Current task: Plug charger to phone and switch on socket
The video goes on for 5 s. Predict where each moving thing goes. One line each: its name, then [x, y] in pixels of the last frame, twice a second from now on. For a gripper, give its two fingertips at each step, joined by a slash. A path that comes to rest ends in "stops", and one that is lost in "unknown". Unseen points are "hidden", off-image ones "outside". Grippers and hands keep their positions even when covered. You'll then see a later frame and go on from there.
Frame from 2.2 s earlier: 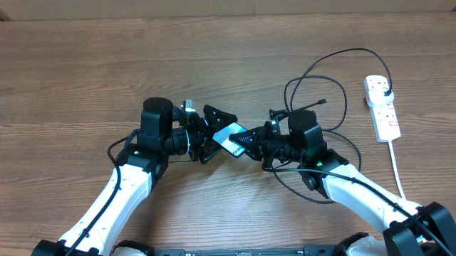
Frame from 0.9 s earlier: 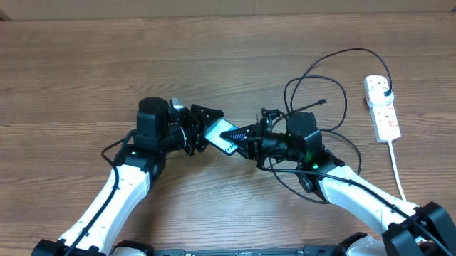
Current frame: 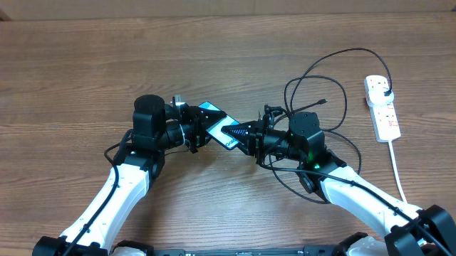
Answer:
blue-screen smartphone: [219, 125] [219, 128] [219, 137] [214, 136] [215, 131] [219, 125] [219, 123] [219, 124] [219, 121] [226, 109] [231, 106]
robot's left gripper: [224, 120]/[225, 114] [224, 120]/[224, 120] [221, 134]/[221, 134] [214, 129]/[214, 129] [225, 127]/[225, 127] [226, 120]/[226, 120] [224, 117]/[224, 117] [225, 119]/[225, 119] [225, 118]/[225, 118] [234, 96]/[234, 96] [235, 100]/[235, 100]
robot's right gripper: [224, 132]/[224, 132] [225, 132]/[226, 142] [231, 133]/[238, 153] [244, 131]/[259, 154] [247, 142]/[267, 163] [249, 146]/[272, 166] [246, 143]/[272, 161] stops

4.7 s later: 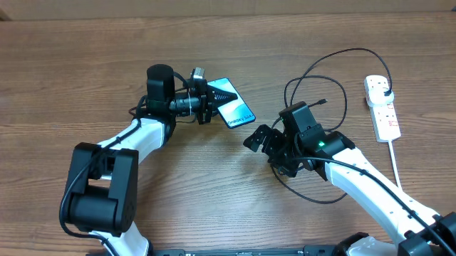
blue-screen smartphone: [231, 103] [231, 107] [232, 111] [234, 114] [234, 115] [234, 115] [234, 116] [234, 116] [234, 116] [234, 116] [232, 119]
robot's left gripper: [235, 98]/[235, 97] [235, 100]/[235, 100] [239, 108]/[239, 108] [241, 109]/[241, 109] [241, 110]/[241, 109] [241, 111]/[241, 111] [241, 111]/[241, 111] [241, 112]/[241, 112] [241, 112]/[241, 112] [241, 112]/[241, 112] [241, 116]/[241, 116]
robot's right gripper: [247, 144]/[272, 161] [247, 143]/[273, 161] [254, 134]/[280, 151] [267, 136]/[294, 155] [298, 141]/[323, 163] [306, 112]/[324, 128] [305, 96]/[319, 109] [301, 98]/[313, 109] [304, 103]/[308, 107] [308, 113]/[308, 113] [299, 86]/[299, 86]

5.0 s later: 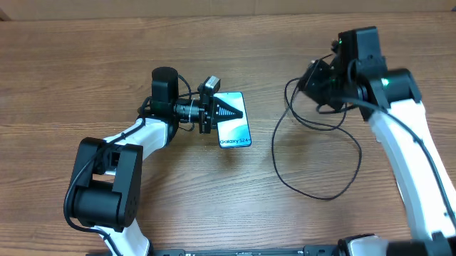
blue-screen smartphone: [232, 119] [228, 118] [220, 114] stops
black charger cable: [326, 116] [315, 124] [316, 131] [314, 139] [312, 142] stops
robot's left gripper: [241, 116]/[241, 116] [240, 117]/[240, 117] [225, 108]/[225, 108] stops
robot's right gripper: [299, 86]/[299, 86] [267, 120]/[267, 120] [284, 141]/[284, 141] [261, 159]/[261, 159] [249, 165]/[249, 165] [239, 168]/[239, 168] [236, 172]/[236, 172] [234, 173]/[234, 173] [233, 172]/[233, 172] [234, 169]/[234, 169] [244, 170]/[244, 170]

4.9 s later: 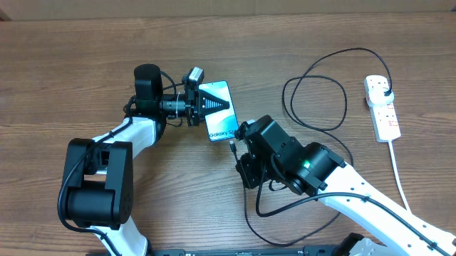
blue-screen smartphone: [219, 111] [219, 110] [219, 92] stops
robot's left gripper: [228, 106]/[228, 105] [228, 105]/[228, 105] [228, 88]/[228, 87] stops
robot's right gripper: [239, 167]/[239, 167] [242, 178]/[242, 178] [235, 167]/[235, 167] [237, 158]/[237, 158] [234, 155]/[234, 155] [232, 157]/[232, 157] [233, 156]/[233, 156] [230, 157]/[230, 157] [230, 157]/[230, 157] stops

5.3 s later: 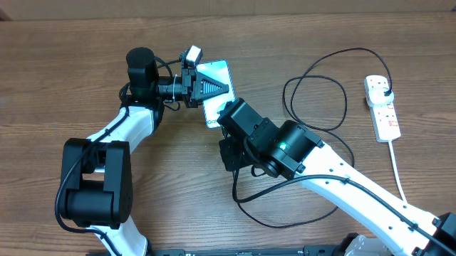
blue-screen smartphone: [217, 94] [216, 94] [217, 94] [217, 93] [212, 90] [214, 90] [233, 91] [232, 106] [225, 122] [219, 129] [216, 131]
black charger cable: [309, 135] [308, 134] [308, 134] [308, 134] [307, 133] [305, 132] [308, 135] [309, 141] [307, 144] stops
robot's left gripper: [228, 90]/[228, 89] [226, 90]/[226, 89] [228, 90]/[228, 90] [228, 89]/[228, 89] [223, 87]/[223, 87] [225, 86]/[225, 86] [243, 88]/[243, 88] [242, 108]/[243, 108] [231, 121]/[231, 121] [222, 127]/[226, 126] [212, 134]/[224, 130]
robot's right gripper: [230, 148]/[230, 148] [224, 135]/[229, 133] [225, 147]/[233, 144] [226, 139]/[226, 139] [220, 134]/[221, 134] [215, 134]/[218, 133] [224, 114]/[261, 112] [344, 97]/[386, 115] [341, 101]/[380, 119] [341, 105]/[379, 122] [348, 102]/[387, 122]

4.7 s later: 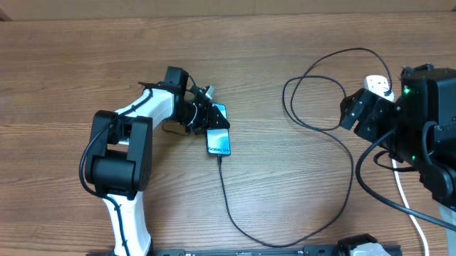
robot's left gripper: [220, 128]/[228, 125] [211, 134]/[222, 129] [210, 133]/[224, 131] [203, 131]/[220, 128] [192, 127]/[220, 123] [171, 129]/[202, 125] [126, 97]/[168, 89] [64, 139]/[115, 123] [64, 140]/[115, 123] [70, 134]/[120, 119] [70, 134]/[120, 119]
robot's right gripper: [346, 104]/[384, 122] [347, 101]/[385, 121] [345, 117]/[389, 139] [344, 118]/[388, 138] [337, 108]/[380, 129] [374, 90]/[388, 103] [415, 94]/[415, 94] [406, 89]/[406, 89] [400, 99]/[400, 99] [395, 102]/[395, 102] [391, 106]/[391, 106]

